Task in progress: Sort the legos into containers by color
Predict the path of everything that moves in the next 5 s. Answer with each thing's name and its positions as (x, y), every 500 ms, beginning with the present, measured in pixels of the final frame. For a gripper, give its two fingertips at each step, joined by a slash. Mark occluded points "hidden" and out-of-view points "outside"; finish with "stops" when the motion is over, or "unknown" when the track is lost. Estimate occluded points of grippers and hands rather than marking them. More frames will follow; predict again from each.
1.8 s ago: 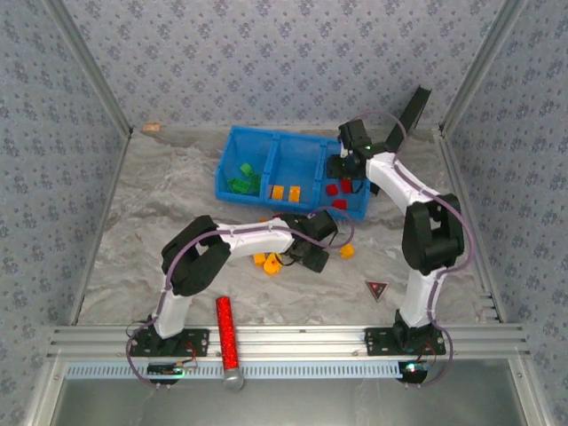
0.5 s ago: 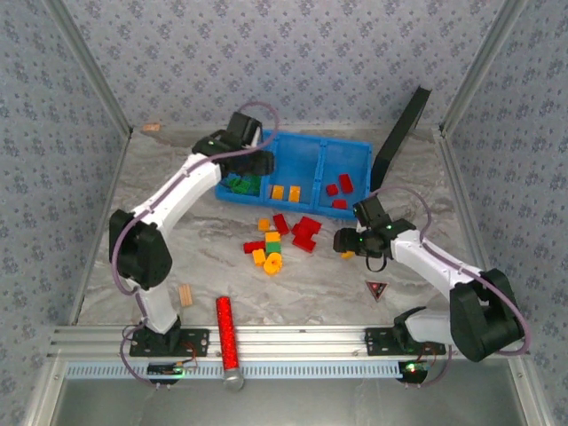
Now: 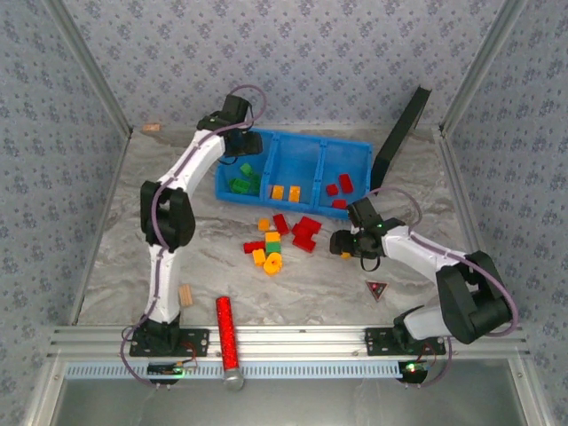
rounded orange brick: (347, 251) (348, 252) (349, 254) hidden hidden hidden hidden hidden (286, 177) stops
orange ring-shaped piece: (272, 264) (272, 264) (272, 264) (272, 264) (272, 264) (272, 264) hidden hidden (274, 266) (279, 255) (290, 188)
square orange brick: (259, 257) (259, 257) (259, 257) (259, 257) (259, 257) hidden hidden hidden hidden hidden (264, 246)
robot's left gripper: (238, 151)/(255, 148) (238, 162)/(256, 159) (237, 162)/(259, 158) (239, 145)/(261, 140) (224, 172)/(249, 169) (237, 256)/(261, 262) (254, 270)/(278, 276) (264, 268)/(288, 274) (271, 261)/(289, 266) (277, 262)/(290, 267) (289, 182)/(301, 184)
robot's right gripper: (336, 247)/(357, 250) (341, 249)/(356, 251) (343, 250)/(352, 251) (335, 205)/(343, 205) (301, 148)/(309, 147) (282, 171)/(290, 169) (282, 184)/(294, 179) (286, 184)/(307, 176) (302, 195)/(325, 187) (317, 232)/(340, 225) (302, 248)/(323, 238)

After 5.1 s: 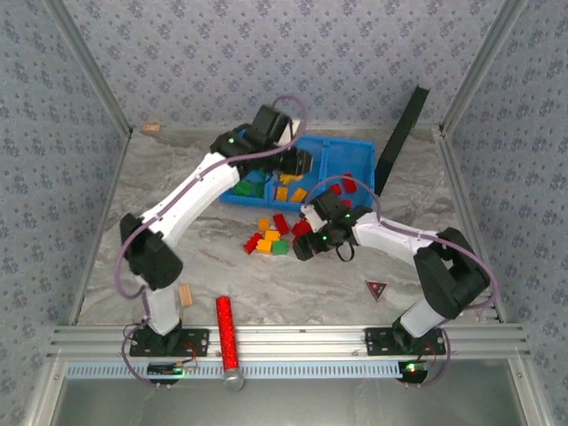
blue three-compartment bin: (297, 173) (297, 173) (297, 173) (297, 173) (295, 175) (291, 179) (289, 182) (289, 183) (288, 183) (288, 183) (293, 184)
small green brick: (262, 167) (262, 167) (262, 167) hidden hidden hidden (257, 170) hidden (255, 169) (254, 169) (257, 179)
rounded orange brick: (286, 177) (286, 177) (286, 178) (286, 179) (284, 180) (282, 184) stops
orange ring-shaped piece: (292, 175) (291, 172) (293, 176) (298, 181) (302, 184) (301, 189) stops
square green brick: (280, 248) (280, 248) (280, 248) (280, 248) (280, 248) (280, 248) (280, 248) (280, 248) (280, 248) (280, 248) (285, 259)
square orange brick: (272, 236) (272, 236) (272, 236) (272, 236) (272, 236) (272, 236) (272, 236) (272, 236) (272, 236) (272, 236) (274, 251)
square orange brick: (264, 246) (264, 246) (264, 246) (264, 246) (264, 246) (264, 246) (264, 246) (264, 246) (264, 246) (264, 247) (260, 266)
long red brick: (280, 224) (280, 224) (280, 224) (280, 224) (280, 224) (280, 226) (280, 228) (280, 228) (280, 228) (280, 228) (281, 236)
red brick: hidden hidden hidden hidden (307, 246) hidden hidden (338, 195) (334, 189) (333, 188) (337, 183)
red brick: (302, 230) (301, 231) (301, 231) (301, 231) (302, 233) (302, 236) (302, 238) stops
robot's left gripper: (293, 164)/(306, 165) (293, 162)/(305, 163) (291, 172)/(302, 172) (291, 178)/(308, 179) (289, 178)/(311, 179) (278, 173)/(301, 176) (287, 172)/(304, 175) (263, 198)/(282, 202) (248, 240)/(267, 245) stops
robot's right gripper: (299, 251)/(320, 240) (294, 253)/(314, 241) (299, 253)/(314, 243) (304, 252)/(314, 245) (317, 251)/(325, 247) (348, 215)/(356, 214) (338, 190)/(346, 189) (328, 192)/(343, 191) (320, 179)/(342, 181) (308, 166)/(330, 171) (314, 181)/(322, 182)

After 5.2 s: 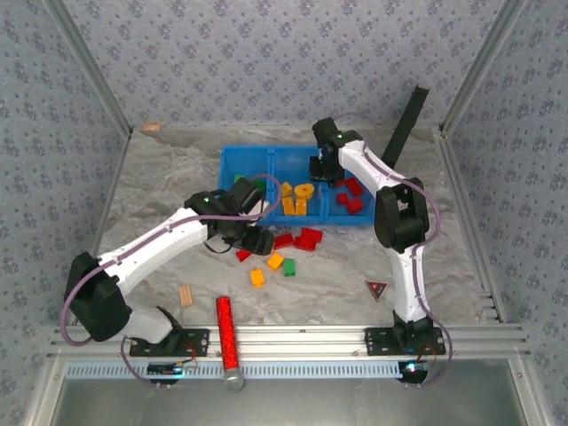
blue three-compartment bin: (296, 185) (295, 167) (294, 166) stops
small green brick: (259, 185) (255, 164) (256, 166) (253, 170) (251, 170) hidden (251, 170) (251, 170) (251, 170) (249, 170) hidden
rounded orange brick: (286, 189) (284, 171) (284, 170) (283, 173) (281, 173) hidden hidden hidden (281, 173) stops
orange ring-shaped piece: (304, 191) (303, 175) (304, 173) (303, 176) (302, 175) (302, 175) (302, 175) hidden hidden (300, 175) (300, 175)
narrow red brick: (246, 253) (246, 253) hidden (245, 253) (244, 252) (264, 222) (313, 189) hidden hidden (333, 192) (332, 192)
red brick: (340, 180) (337, 167) (336, 163) (333, 163) (330, 162) (330, 161) hidden hidden hidden hidden (328, 161)
robot's left gripper: (248, 242)/(267, 248) (246, 245)/(266, 252) (237, 246)/(255, 256) (234, 242)/(251, 249) (243, 250)/(255, 254) (251, 242)/(259, 245) (320, 164)/(329, 167) (337, 168)/(345, 170) (337, 178)/(347, 181) (336, 176)/(353, 181) (337, 141)/(353, 146)
robot's right gripper: (316, 179)/(323, 180) (315, 154)/(322, 156) (316, 164)/(322, 164) (307, 159)/(319, 160) (304, 146)/(320, 148) (328, 188)/(348, 190) (346, 239)/(366, 246) (347, 256)/(366, 265) (339, 255)/(359, 263) (327, 244)/(348, 251) (305, 227)/(328, 233)

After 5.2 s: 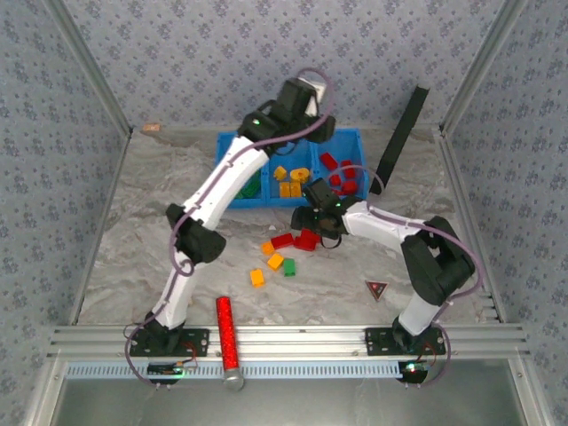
red brick: (311, 234) (311, 234) hidden hidden hidden hidden (334, 168) (334, 170) (333, 174) (332, 178) (330, 180)
robot's left gripper: (312, 122)/(329, 125) (269, 130)/(287, 133) (257, 134)/(275, 137) (243, 205)/(261, 211) (271, 227)/(287, 242) (276, 232)/(289, 249) (273, 233)/(287, 249) (275, 235)/(287, 250) (278, 241)/(286, 249) (285, 223)/(291, 229) (325, 166)/(332, 171)
robot's right gripper: (298, 223)/(322, 230) (302, 229)/(327, 234) (307, 234)/(325, 238) (327, 223)/(346, 227) (338, 174)/(356, 178) (328, 164)/(345, 167) (328, 165)/(344, 169) (326, 166)/(347, 171) (326, 155)/(349, 161) (339, 200)/(363, 204) (340, 239)/(363, 241)

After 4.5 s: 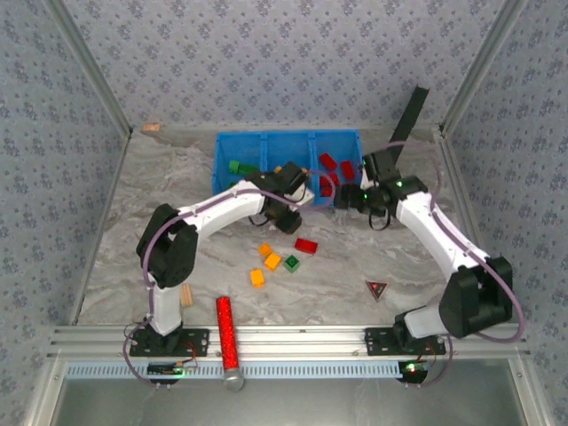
robot's left gripper: (285, 222)/(292, 228) (325, 165)/(333, 170) (337, 175)/(344, 179) (334, 181)/(347, 188) (335, 159)/(351, 166) (296, 154)/(314, 159) (257, 170)/(279, 175) (242, 198)/(264, 203) (247, 232)/(267, 243) (274, 253)/(291, 268) (284, 251)/(299, 267)
robot's right gripper: (339, 201)/(363, 206) (340, 239)/(363, 241) (332, 250)/(355, 250) (319, 248)/(341, 238) (307, 254)/(324, 238) (301, 253)/(318, 238) (300, 254)/(315, 241) (307, 248)/(314, 243) (324, 240)/(331, 238) (339, 201)/(347, 200) (330, 179)/(338, 178)

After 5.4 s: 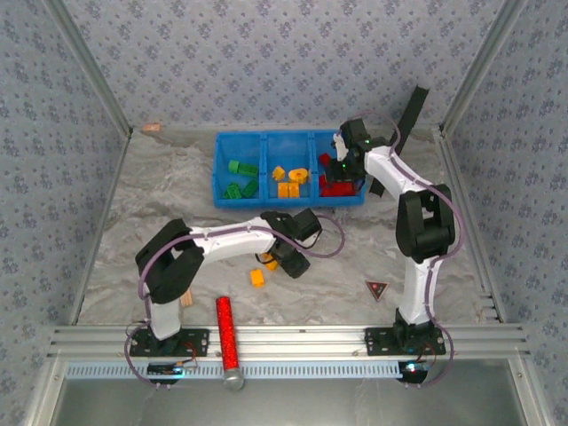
robot's left gripper: (283, 253)/(298, 269) (285, 259)/(294, 267) (290, 249)/(298, 256) (269, 182)/(278, 187) (240, 158)/(250, 159) (239, 170)/(247, 171) (237, 182)/(248, 183) (235, 183)/(252, 184) (234, 174)/(253, 174) (234, 170)/(255, 170) (224, 164)/(248, 163)
robot's right gripper: (331, 179)/(339, 178) (330, 179)/(341, 178) (334, 177)/(351, 176) (321, 222)/(345, 214) (289, 265)/(309, 246) (277, 275)/(296, 254) (275, 271)/(291, 253) (267, 269)/(283, 252) (264, 266)/(279, 250) (262, 262)/(274, 250) (269, 259)/(276, 252)

